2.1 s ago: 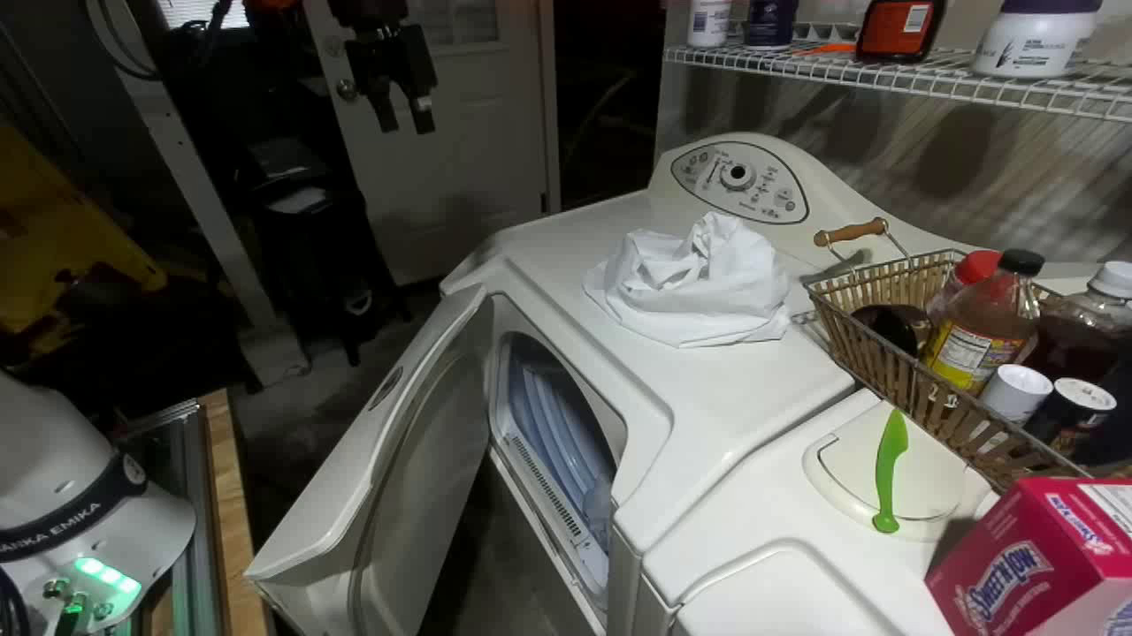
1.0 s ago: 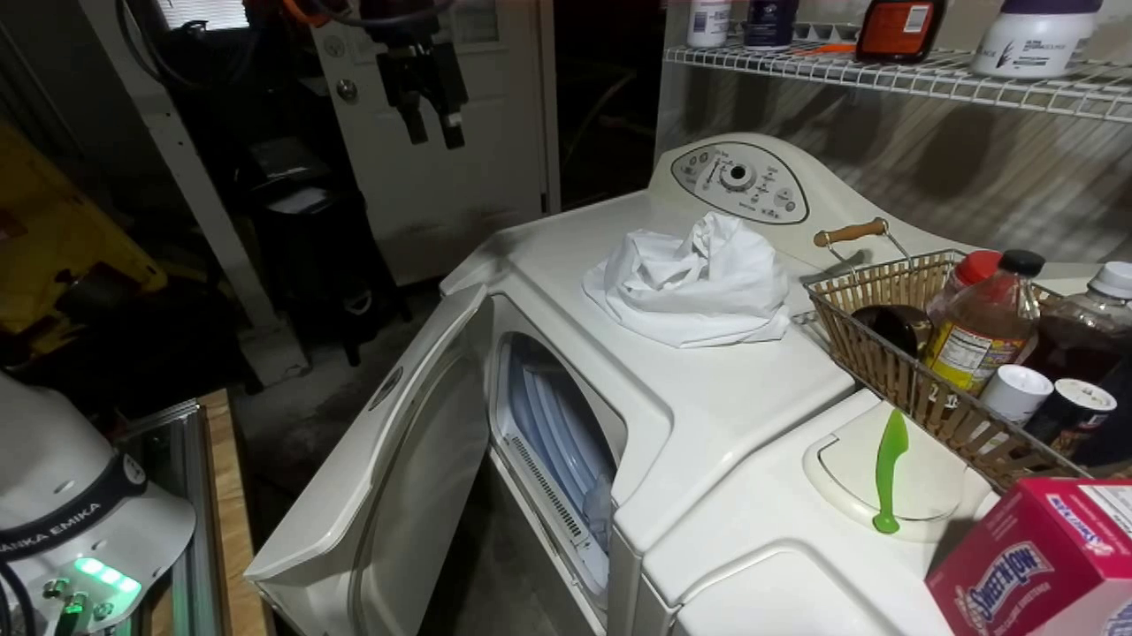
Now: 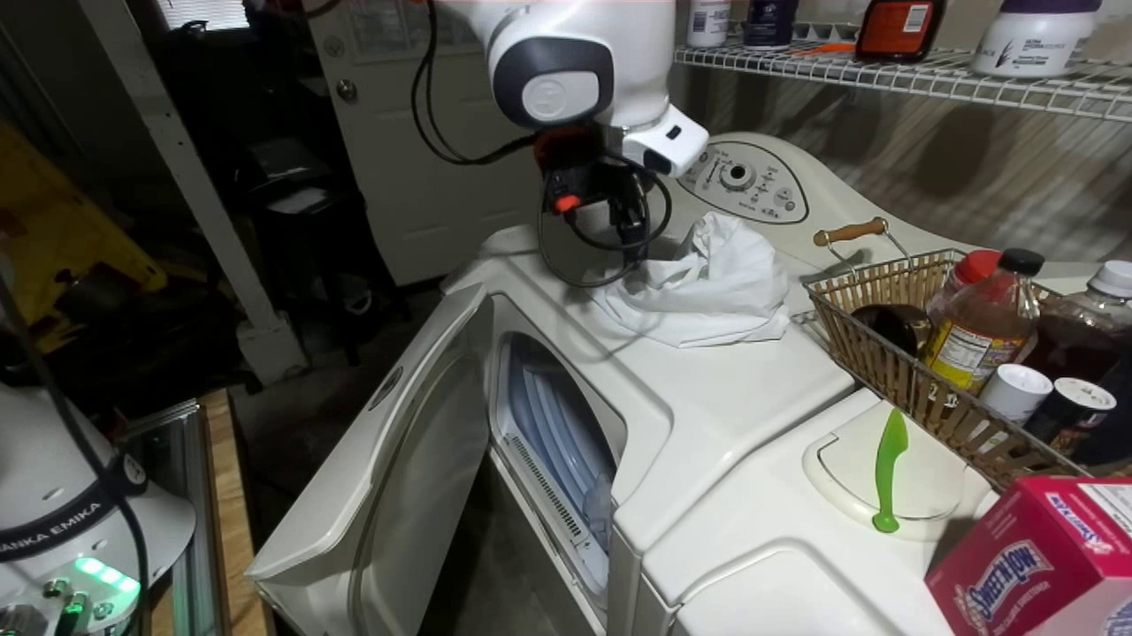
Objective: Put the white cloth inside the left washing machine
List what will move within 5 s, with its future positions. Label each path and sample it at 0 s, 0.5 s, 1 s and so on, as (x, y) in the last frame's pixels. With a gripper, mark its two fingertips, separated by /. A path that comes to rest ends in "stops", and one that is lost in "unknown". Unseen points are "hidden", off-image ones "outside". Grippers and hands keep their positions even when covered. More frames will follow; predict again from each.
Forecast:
white cloth: (692, 283) (692, 283) (692, 283) (694, 282) (702, 281) (699, 266) (697, 251) (695, 247) (693, 244) (688, 246) (683, 249)
gripper: (633, 269)/(620, 228) (657, 301)/(653, 255) (672, 310)/(667, 263) (704, 359)/(698, 312) (704, 333)/(700, 285) (698, 293)/(695, 246) (697, 269)/(695, 224) (699, 264)/(701, 224) (694, 239)/(690, 213) (691, 261)/(680, 241) (685, 268)/(671, 256)

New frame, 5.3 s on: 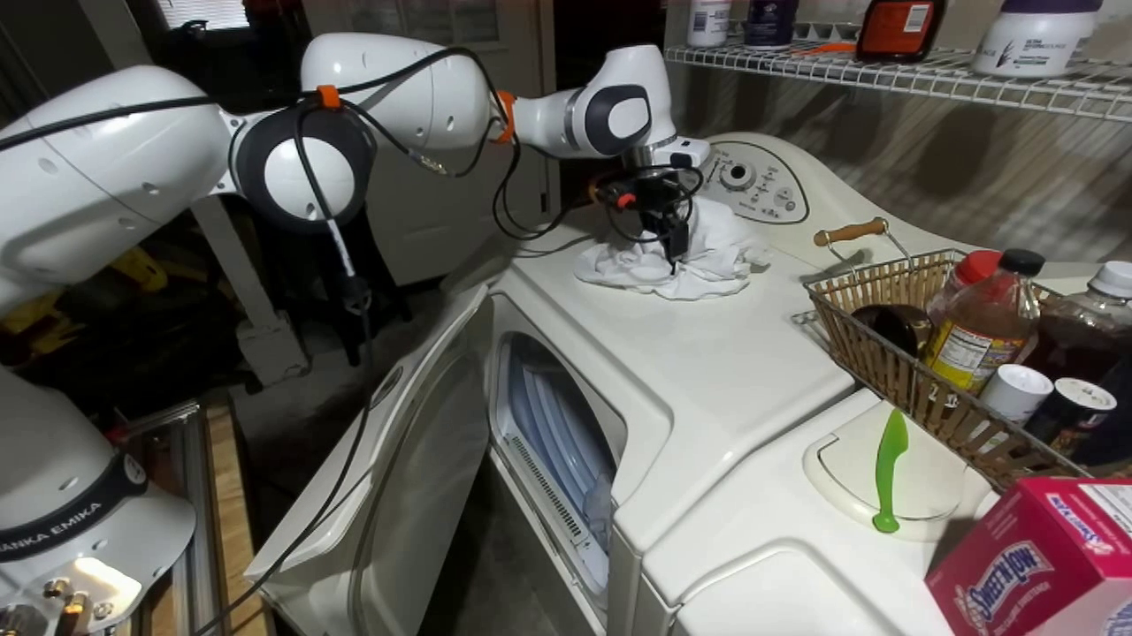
white cloth: (679, 251) (663, 256) (649, 231) (590, 230) (534, 281) (506, 357) (506, 391) (505, 425) (493, 463) (503, 461) (517, 456)
gripper: (677, 273)/(667, 266) (662, 272)/(659, 268) (656, 224)/(654, 220) (596, 209)/(596, 204) (534, 274)/(536, 269) (507, 333)/(511, 328) (505, 342)/(509, 337) (506, 414)/(512, 410) (493, 447)/(500, 444) (506, 448)/(513, 446) (518, 444)/(525, 444)

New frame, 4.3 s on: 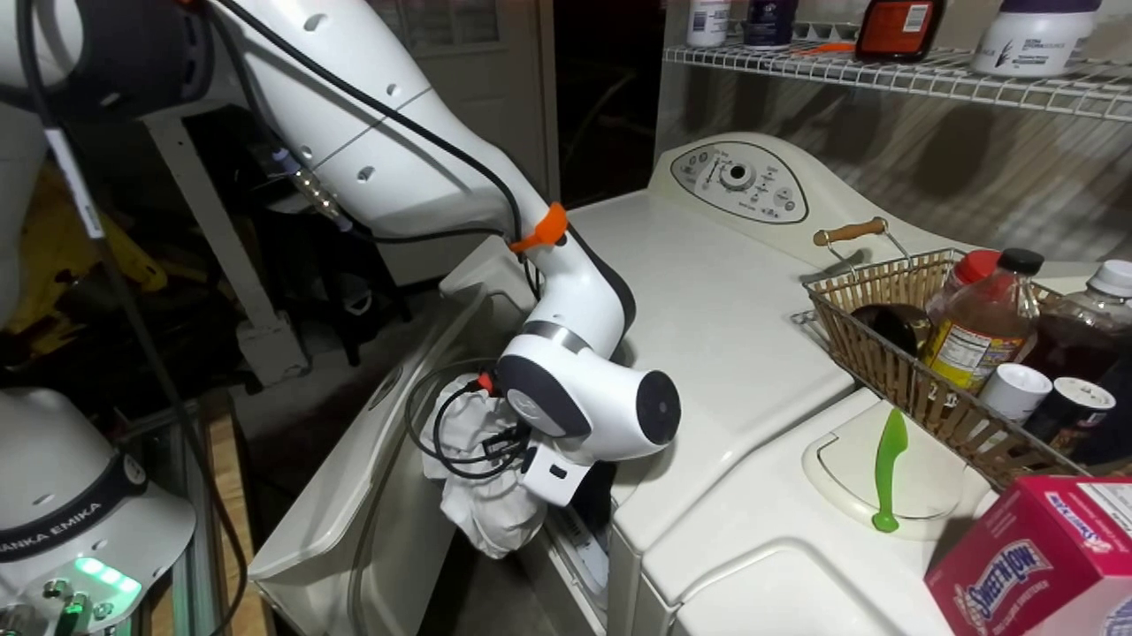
white cloth: (495, 463) (512, 458) (521, 453) (531, 448) (534, 463) (541, 480) (548, 489) (550, 485) (563, 475) (583, 472) (596, 477)
gripper: (494, 447)/(501, 445) (516, 442)/(523, 441) (522, 443)/(529, 444) (533, 429)/(540, 429) (522, 436)/(529, 437) (528, 466)/(535, 466) (549, 464)/(556, 464) (546, 462)/(553, 462) (562, 454)/(568, 453) (593, 439)/(598, 437) (625, 429)/(629, 426)

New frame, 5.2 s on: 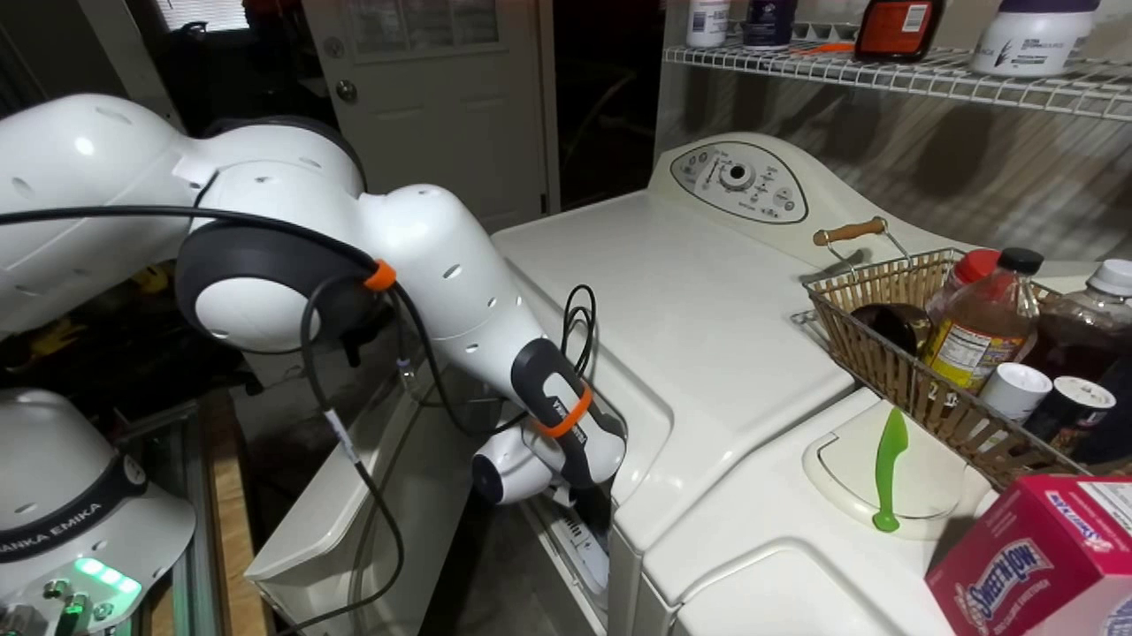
white cloth: (596, 477) (596, 477) hidden hidden hidden hidden hidden hidden (614, 516) stops
gripper: (625, 428)/(629, 425) (624, 428)/(628, 425) (630, 408)/(634, 404) (652, 392)/(654, 388) (651, 407)/(656, 393) (634, 405)/(644, 376) (614, 422)/(629, 391) (588, 444)/(608, 410) (556, 440)/(580, 404) (532, 439)/(559, 402) (528, 467)/(556, 425)

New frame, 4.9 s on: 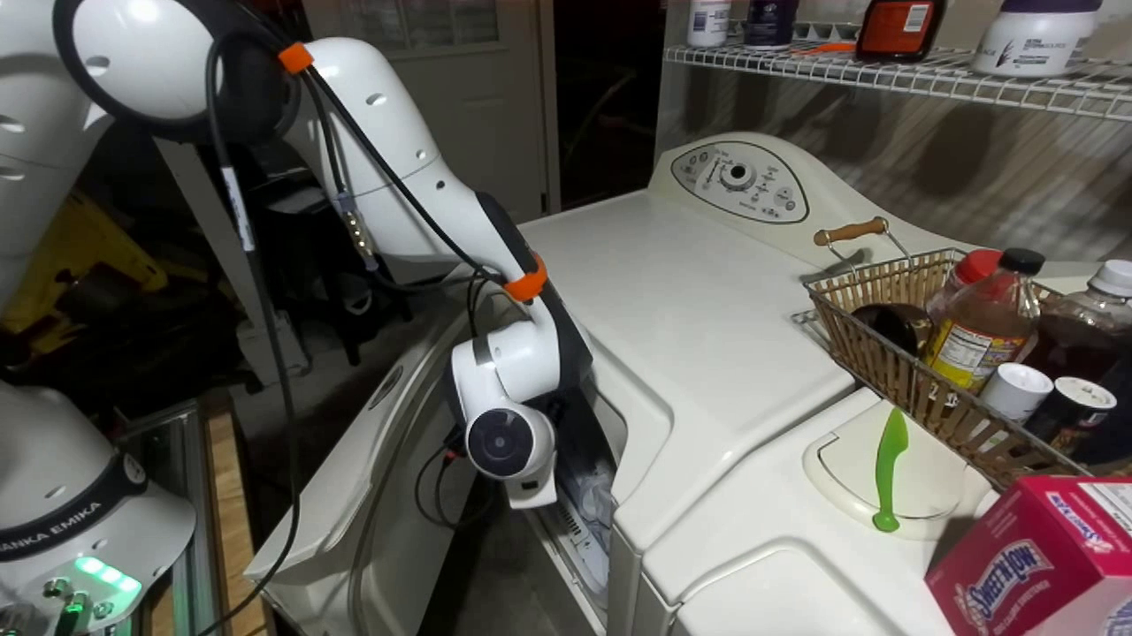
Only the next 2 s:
gripper: (526, 462)/(554, 421) (525, 483)/(552, 439) (512, 503)/(544, 458) (509, 525)/(535, 478) (555, 463)/(561, 412)

